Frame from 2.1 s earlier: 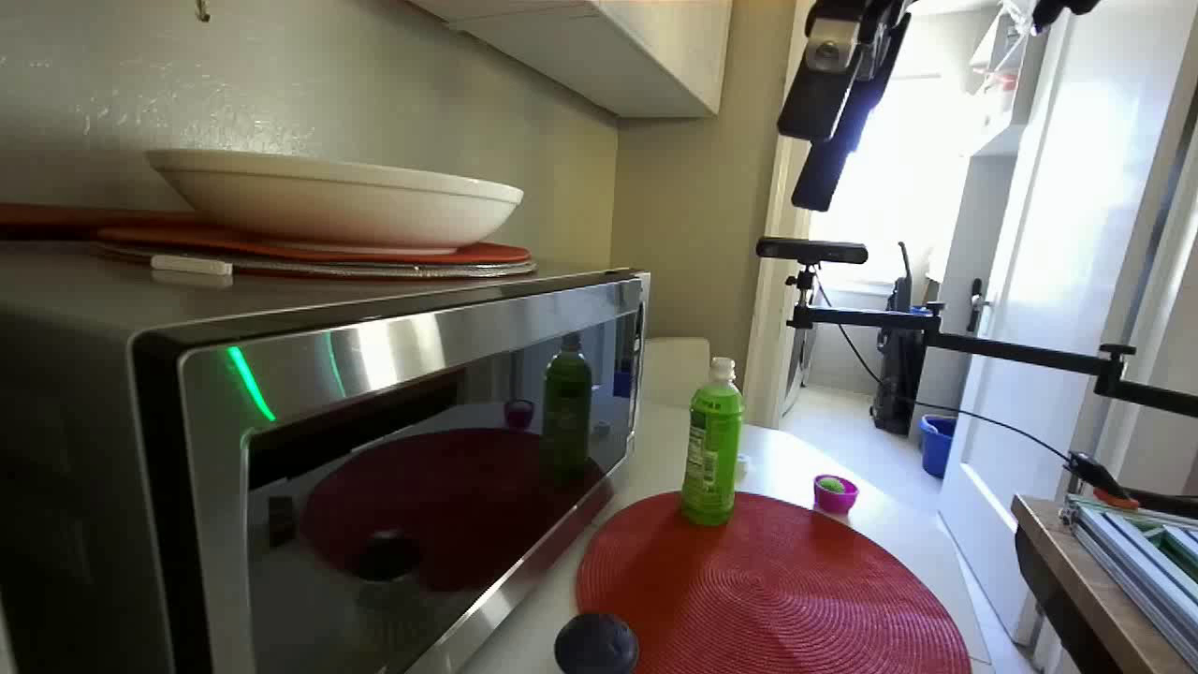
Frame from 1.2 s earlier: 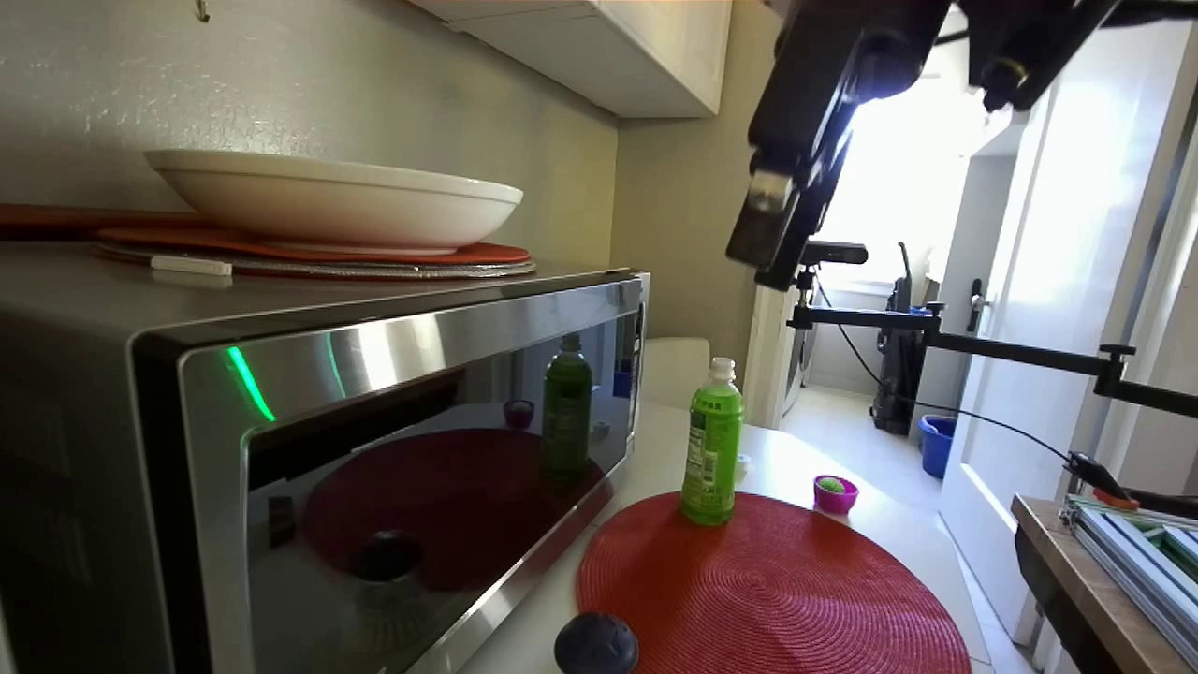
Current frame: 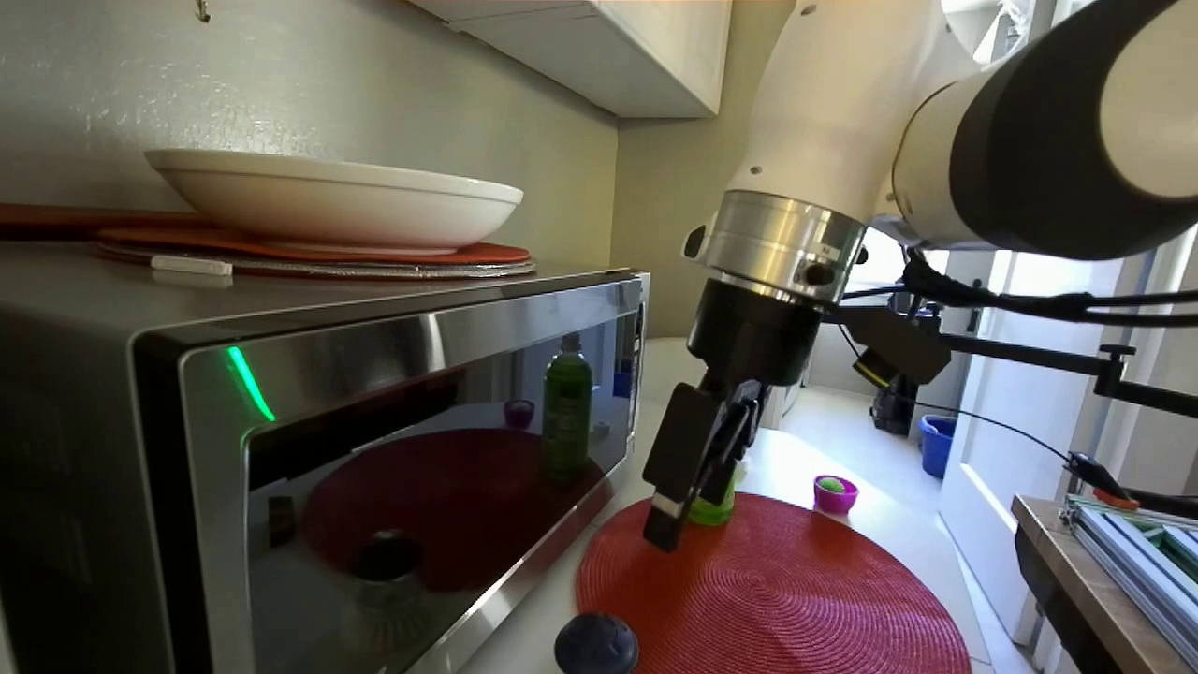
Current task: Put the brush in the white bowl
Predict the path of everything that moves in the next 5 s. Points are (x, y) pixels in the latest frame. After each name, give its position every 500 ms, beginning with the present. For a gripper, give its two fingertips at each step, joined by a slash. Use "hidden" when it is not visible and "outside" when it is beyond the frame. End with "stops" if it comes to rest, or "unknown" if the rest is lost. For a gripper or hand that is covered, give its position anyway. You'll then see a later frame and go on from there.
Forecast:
gripper: (704, 500)/(660, 544) (678, 561)/(627, 616) (668, 568)/(615, 625) (652, 576)/(596, 634) (600, 607)/(533, 672) (591, 620)/outside (594, 591)/outside (603, 602)/outside (609, 612)/outside (610, 622)/outside (589, 650)/outside

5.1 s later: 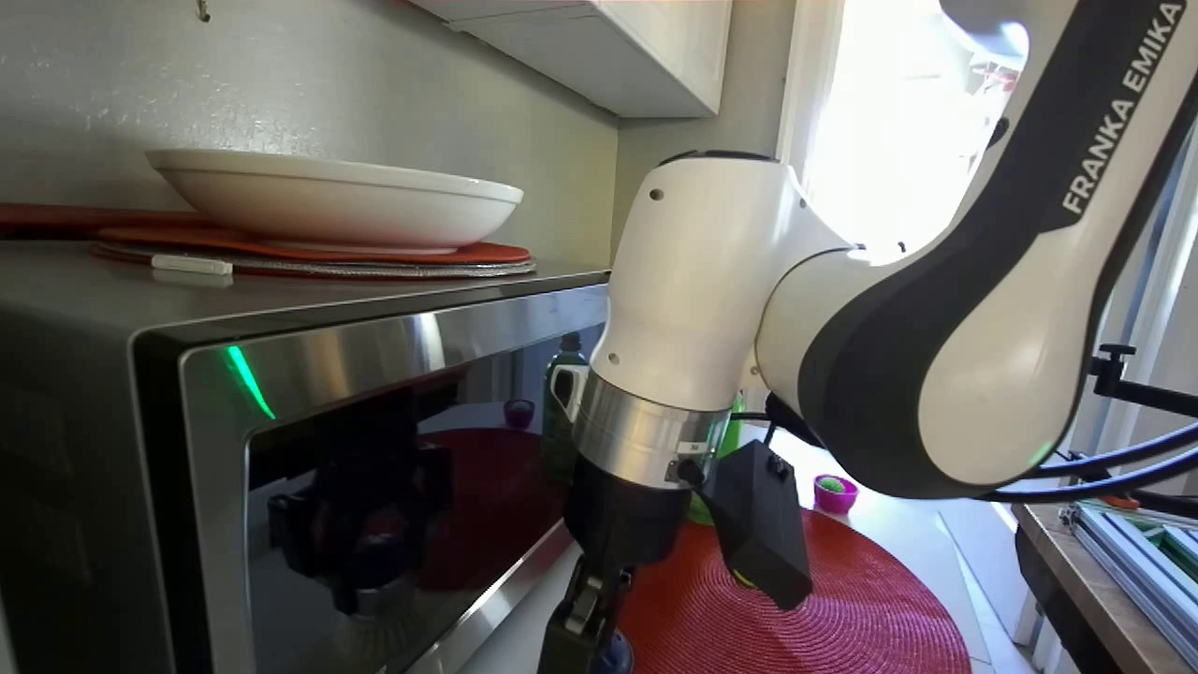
dish brush with dark blue cap: (593, 663) (599, 616) (604, 570) (573, 441) (496, 274) (477, 212) (451, 161) (425, 110) (417, 67) (416, 96) (400, 110)
gripper: (588, 650)/outside (566, 614)/outside (599, 528)/(558, 574) (579, 412)/(528, 426) (508, 262)/(440, 238) (496, 215)/(425, 180) (457, 181)/(389, 149) (444, 125)/(371, 82) (439, 77)/(370, 34) (435, 100)/(374, 74) (421, 110)/(359, 86)

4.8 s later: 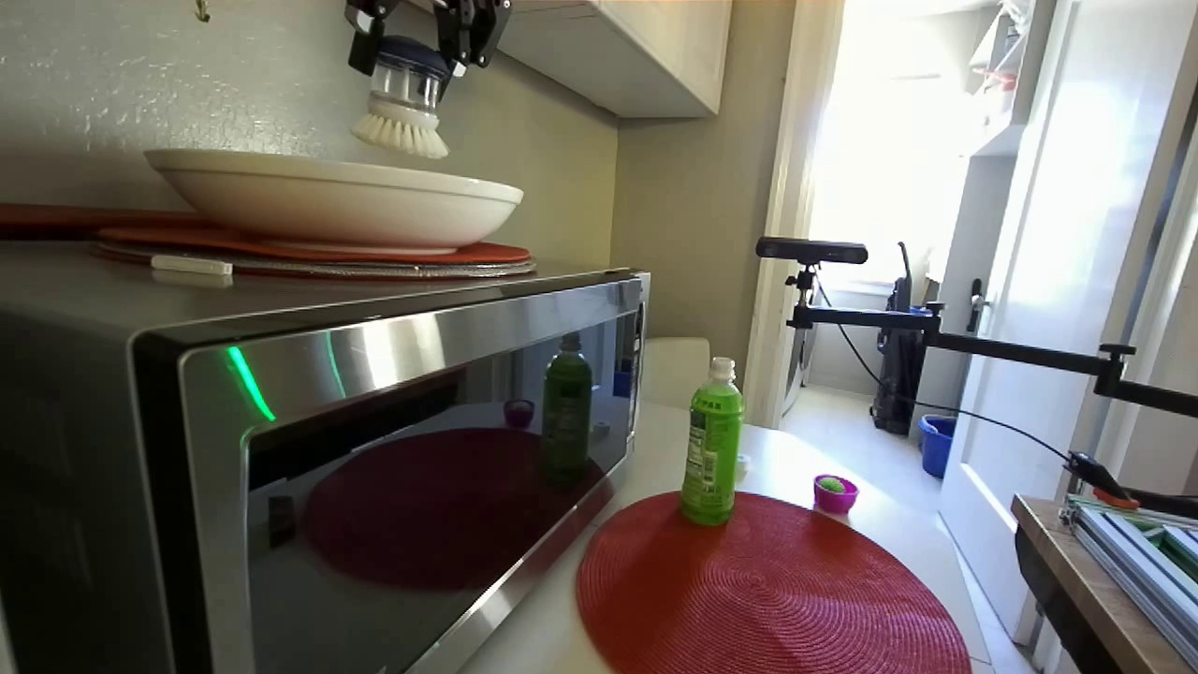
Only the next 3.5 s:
dish brush with dark blue cap: (404, 99) (394, 127) (389, 165) (383, 183) (374, 197) stops
gripper: (426, 102)/(364, 77) (417, 124)/(358, 103) (411, 161)/(355, 145) (403, 175)/(348, 160) (418, 167)/(332, 142) (418, 107)/(324, 73) (460, 61)/(355, 14) (565, 74)/(471, 21)

